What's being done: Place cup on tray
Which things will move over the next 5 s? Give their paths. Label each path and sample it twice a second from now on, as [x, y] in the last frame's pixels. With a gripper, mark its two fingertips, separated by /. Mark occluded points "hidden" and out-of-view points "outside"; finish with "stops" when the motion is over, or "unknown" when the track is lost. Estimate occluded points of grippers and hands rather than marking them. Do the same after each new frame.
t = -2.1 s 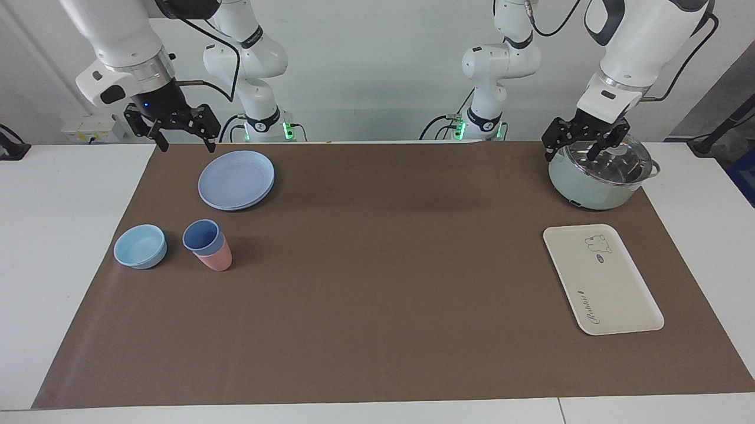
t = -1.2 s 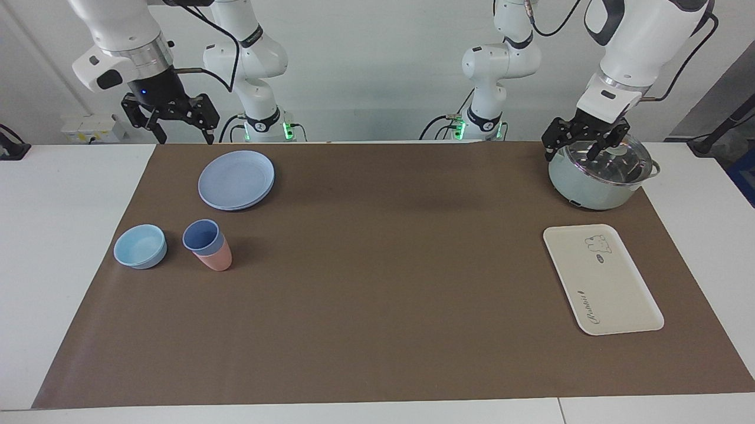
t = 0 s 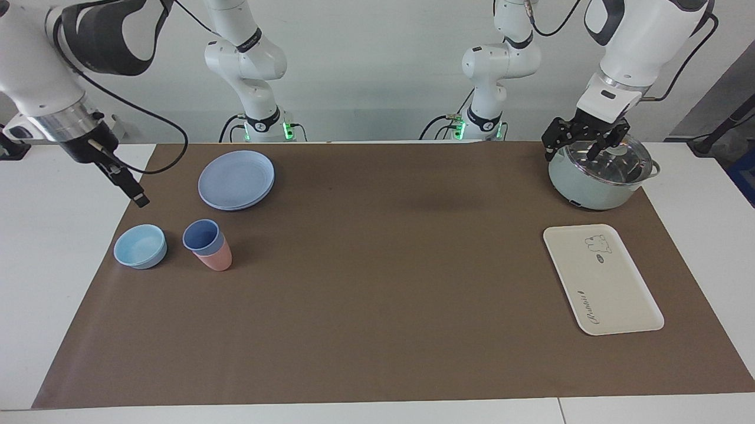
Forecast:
blue cup: [206, 241] [206, 241] [206, 241] [206, 241] [209, 241] [210, 241] [212, 241] [215, 238] [218, 233] [237, 223] [283, 204]
pink cup: [211, 250] [211, 250] [211, 250] [211, 250] [213, 249] [215, 249] [217, 249] [220, 247] [224, 242] [243, 234] [286, 217]
robot's left gripper: [551, 158]/[590, 157] [551, 158]/[590, 157] [551, 158]/[590, 157] [551, 158]/[590, 157] [551, 158]/[590, 157] [551, 158]/[590, 157] [551, 158]/[590, 157] [551, 158]/[590, 157] [551, 158]/[590, 157] [544, 157]/[583, 157] [490, 163]/[525, 160]
robot's right gripper: [127, 186]/[144, 203] [142, 232]/[146, 256] [159, 264]/[160, 289] [186, 261]/[187, 285] [206, 255]/[205, 281] [211, 243]/[210, 269] [218, 245]/[214, 270] [227, 243]/[223, 266] [232, 238]/[228, 260] [242, 232]/[241, 254] [286, 213]/[288, 236]

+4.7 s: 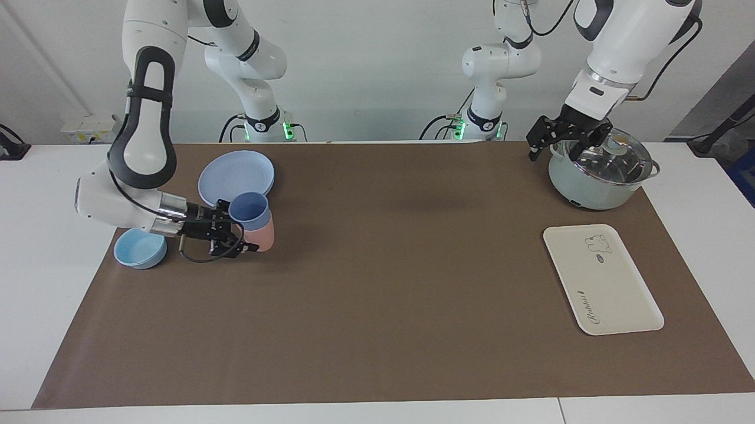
blue cup: [251, 217] [306, 195] [352, 187] [355, 189] [356, 191] [357, 187] [366, 168] [426, 178] [496, 195] [570, 225] [596, 248]
pink cup: [256, 230] [307, 208] [350, 201] [352, 204] [353, 206] [353, 208] [351, 209] [308, 223] [254, 235] [217, 249] [207, 259]
robot's left gripper: [534, 158]/[572, 157] [457, 162]/[489, 157] [394, 147]/[424, 143] [372, 170]/[401, 164] [359, 179]/[381, 174] [369, 182]/[372, 182] [375, 160]/[377, 160] [435, 161]/[436, 161] [536, 193]/[538, 193] [609, 224]/[610, 224] [611, 243]/[613, 243]
robot's right gripper: [257, 225]/[257, 248] [305, 202]/[308, 226] [343, 196]/[346, 220] [347, 199]/[349, 223] [348, 199]/[350, 223] [348, 201]/[349, 225] [347, 203]/[348, 226] [313, 217]/[308, 242] [244, 234]/[234, 260] [218, 247]/[209, 272] [216, 254]/[208, 278]

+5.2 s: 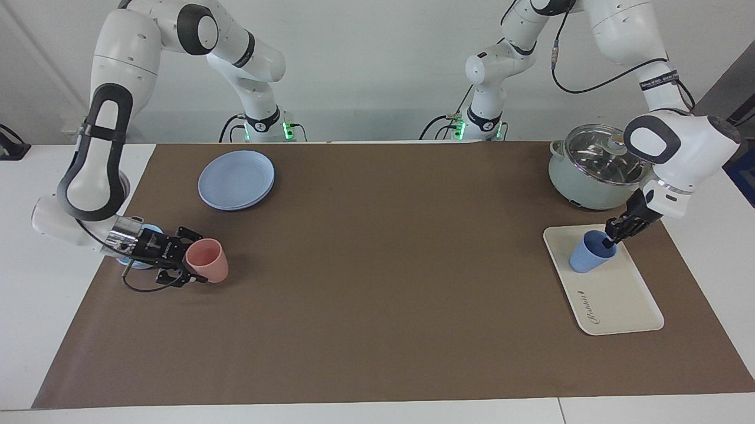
robot's left gripper: [608, 245]/[613, 244] [599, 229]/[631, 229] [543, 182]/[581, 187] [524, 160]/[563, 162] [538, 150]/[578, 152] [548, 152]/[588, 153] [548, 152]/[587, 153] [547, 153]/[586, 153] [550, 153]/[589, 154] [557, 153]/[596, 153] [558, 153]/[596, 153]
robot's right gripper: [216, 256]/[208, 280] [218, 258]/[209, 281] [215, 262]/[206, 286] [211, 259]/[198, 288] [195, 250]/[184, 280] [168, 238]/[171, 263] [192, 227]/[221, 240] [196, 191]/[234, 194] [180, 172]/[222, 174] [182, 168]/[224, 168] [183, 166]/[226, 165]

